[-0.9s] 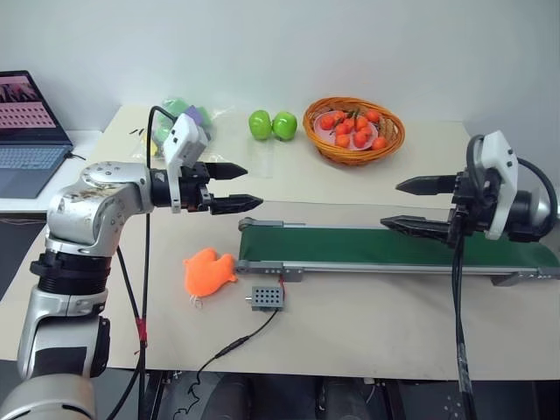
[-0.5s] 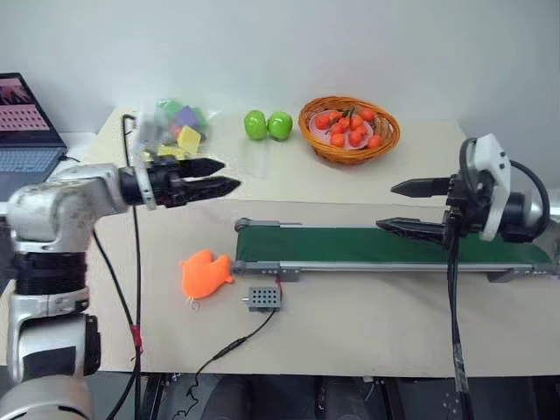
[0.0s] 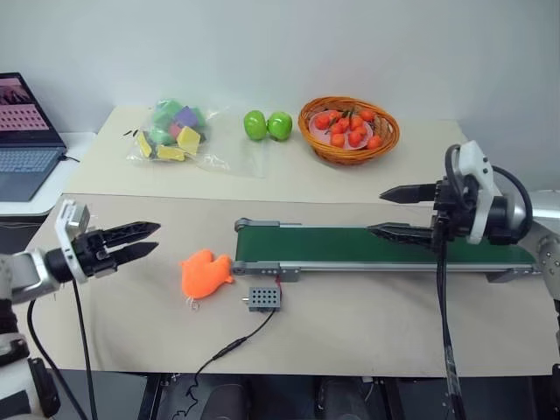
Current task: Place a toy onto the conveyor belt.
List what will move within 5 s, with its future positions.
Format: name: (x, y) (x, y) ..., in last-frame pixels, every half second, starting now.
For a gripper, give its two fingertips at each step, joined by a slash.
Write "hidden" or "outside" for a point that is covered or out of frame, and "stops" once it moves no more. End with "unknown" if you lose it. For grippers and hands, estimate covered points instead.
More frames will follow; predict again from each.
orange plush toy: (205, 274) (205, 274) (210, 272) (211, 273) (193, 267) (183, 246) (217, 227) (251, 208) (257, 207) (268, 231) (267, 236)
left gripper: (161, 226)/(159, 243) (176, 266)/(171, 289) (196, 260)/(189, 281) (204, 271)/(200, 280) (187, 267)/(184, 272) (176, 247)/(174, 252) (207, 226)/(206, 233) (238, 205)/(239, 213) (251, 203)/(249, 213) (263, 226)/(259, 234) (261, 231)/(256, 240)
right gripper: (379, 197)/(367, 228) (379, 199)/(367, 229) (391, 199)/(376, 231) (392, 199)/(377, 231) (390, 200)/(375, 233) (386, 202)/(372, 234) (381, 203)/(368, 234) stops

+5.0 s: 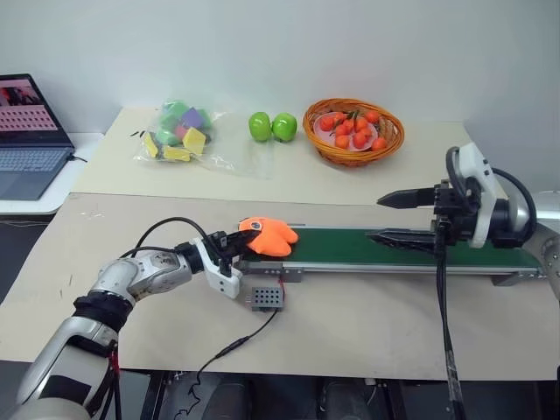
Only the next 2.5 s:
orange plush toy: (267, 236) (304, 241) (353, 243) (406, 244) (458, 245) (497, 246)
left gripper: (261, 231)/(256, 240) (247, 206)/(253, 241) (237, 199)/(251, 234) (246, 189)/(262, 223) (255, 179)/(272, 212) (259, 171)/(277, 204)
right gripper: (377, 202)/(366, 234) (378, 203)/(367, 234) (395, 202)/(382, 234) stops

